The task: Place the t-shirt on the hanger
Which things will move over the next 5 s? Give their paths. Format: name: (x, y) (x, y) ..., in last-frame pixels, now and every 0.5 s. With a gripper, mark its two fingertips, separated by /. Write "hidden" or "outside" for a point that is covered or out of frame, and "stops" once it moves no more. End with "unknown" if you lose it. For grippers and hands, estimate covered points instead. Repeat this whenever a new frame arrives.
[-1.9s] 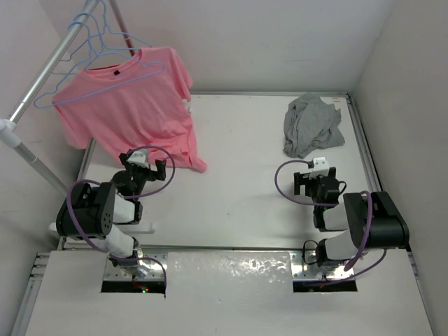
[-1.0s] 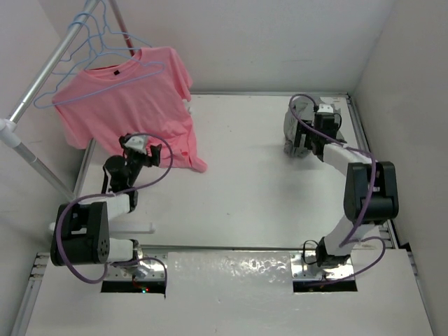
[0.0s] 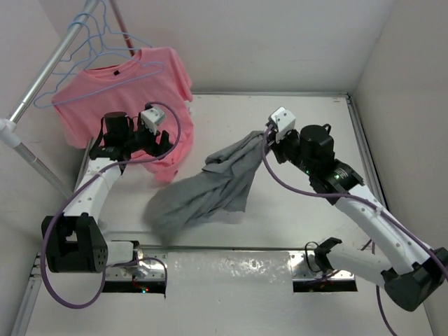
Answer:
gray t-shirt: (209, 188) (221, 209) (224, 213) (224, 213) (223, 189) (222, 151) (222, 169) (224, 191) (224, 198) stops
robot's left gripper: (162, 134)/(175, 146) (199, 156)/(207, 173) (226, 155)/(234, 170) (234, 171)/(235, 173) (227, 107)/(228, 108) (184, 36)/(186, 38) (238, 161)/(238, 164) (234, 152)/(237, 169) (176, 90)/(193, 106) (128, 59)/(158, 68) (139, 85)/(163, 90)
robot's right gripper: (268, 139)/(269, 139) (278, 171)/(298, 164) (265, 179)/(281, 176) (277, 183)/(278, 183) (288, 127)/(289, 127) (309, 111)/(310, 111) (296, 174)/(318, 171) (290, 172)/(313, 169) (265, 157)/(283, 150) (198, 66)/(210, 51) (183, 105)/(191, 94)

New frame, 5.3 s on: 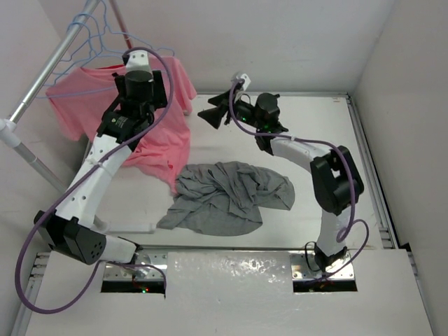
blue wire hanger: (99, 72) (99, 72) (97, 73) (97, 72) (98, 68) (100, 64) (98, 66) (127, 103) (155, 125) (154, 119) (162, 114)
robot's left gripper: (136, 94)/(158, 91) (128, 67)/(145, 61) (131, 62)/(143, 57) (132, 69)/(145, 64) (127, 64)/(139, 59) (134, 65)/(137, 64) (132, 65)/(133, 64) (153, 104)/(155, 103) (179, 120)/(180, 120) (178, 112)/(179, 111) (179, 115)/(180, 114)
robot's right gripper: (199, 113)/(208, 101) (210, 130)/(220, 118) (214, 129)/(223, 117) (215, 133)/(225, 121) (217, 137)/(227, 125) (220, 140)/(230, 127) (221, 141)/(231, 129) (232, 148)/(243, 131) (231, 157)/(242, 141) (199, 149)/(211, 130) (177, 133)/(181, 127)

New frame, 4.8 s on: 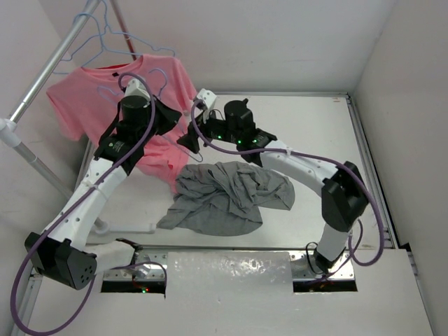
blue wire hanger: (154, 116) (181, 111) (212, 107) (218, 142) (218, 150) (216, 153) (219, 154) (237, 160) (266, 166) (277, 179) (270, 195)
robot's left gripper: (178, 113)/(179, 113) (181, 120)/(186, 117) (172, 130)/(188, 138) (182, 112)/(191, 134) (197, 133)/(198, 151) (200, 146)/(201, 148) (203, 149)/(203, 151) (203, 146)/(204, 158) (201, 132)/(207, 150) (205, 163)/(213, 174) (203, 160)/(204, 161)
robot's right gripper: (178, 140)/(190, 123) (179, 136)/(179, 135) (227, 125)/(228, 124) (241, 153)/(242, 152) (242, 161)/(242, 160) (239, 163)/(240, 158) (210, 151)/(216, 136) (218, 147)/(218, 146) (255, 151)/(256, 150) (275, 167)/(276, 166) (259, 183)/(260, 182)

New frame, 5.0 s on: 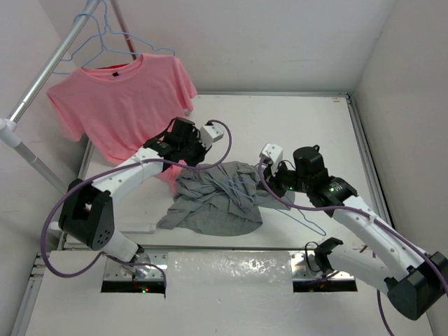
blue wire hanger: (270, 196) (269, 195) (264, 194) (261, 192) (256, 188) (249, 184) (240, 178) (240, 189) (240, 197) stops
robot's left gripper: (203, 159)/(204, 160) (202, 164)/(211, 174) (205, 168)/(206, 169) (204, 168)/(205, 169) (206, 165)/(206, 167) (216, 161)/(216, 162) (234, 158)/(234, 160) (225, 174)/(227, 188) (202, 154)/(206, 178) (199, 174)/(201, 197) (210, 186)/(211, 192)
robot's right gripper: (258, 184)/(259, 183) (257, 182)/(257, 182) (251, 185)/(251, 184) (248, 184)/(248, 183) (243, 179)/(244, 178) (234, 175)/(234, 174) (228, 171)/(228, 170) (226, 192)/(227, 191) (224, 189)/(224, 188) stops

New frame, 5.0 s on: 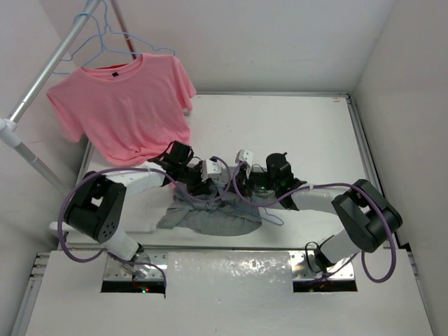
blue wire hanger: (239, 197) (237, 189) (224, 173) (220, 157) (221, 154) (218, 152) (217, 163) (223, 171) (229, 174) (231, 171) (234, 161)
robot's left gripper: (209, 184)/(210, 192) (222, 185)/(222, 187) (215, 173)/(216, 174) (213, 152)/(214, 153) (213, 152)/(214, 153) (207, 150)/(208, 151) (201, 162)/(202, 163) (204, 163)/(205, 164) (218, 166)/(218, 167) (216, 162)/(216, 163) (203, 156)/(204, 158)
robot's right gripper: (224, 188)/(224, 187) (222, 182)/(222, 181) (227, 169)/(241, 149) (237, 163)/(253, 153) (223, 178)/(234, 176) (230, 185)/(231, 185) (271, 167)/(272, 167) (271, 159)/(272, 159) (246, 162)/(257, 150) (236, 166)/(236, 164) (246, 158)/(246, 157)

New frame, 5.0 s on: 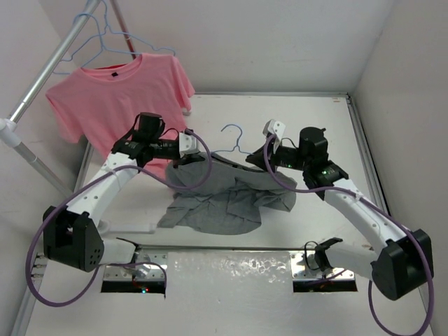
gray t-shirt: (226, 192) (234, 187) (237, 184) (236, 184) (234, 183) (235, 187) (234, 189) (235, 192) (235, 194) (236, 191) (236, 189)
blue wire hanger: (234, 160) (246, 151) (252, 147) (252, 148) (254, 152) (247, 153) (241, 153) (237, 156) (237, 155) (232, 145) (230, 142)
robot's left gripper: (203, 156)/(203, 158) (190, 145)/(192, 154) (186, 141)/(195, 159) (193, 148)/(194, 149) (178, 134)/(179, 135) (181, 129)/(187, 143) (210, 106)/(214, 129) (225, 134)/(223, 155) (226, 149)/(226, 151) (219, 143)/(220, 145) (216, 139)/(217, 141)
robot's right gripper: (247, 157)/(247, 156) (261, 148)/(262, 147) (267, 143)/(267, 142) (265, 146)/(266, 145) (269, 152)/(270, 151) (261, 153)/(261, 152) (252, 154)/(252, 153) (247, 156)/(247, 155) (247, 156)/(248, 155) (256, 155)/(276, 137) (284, 178)/(301, 175)

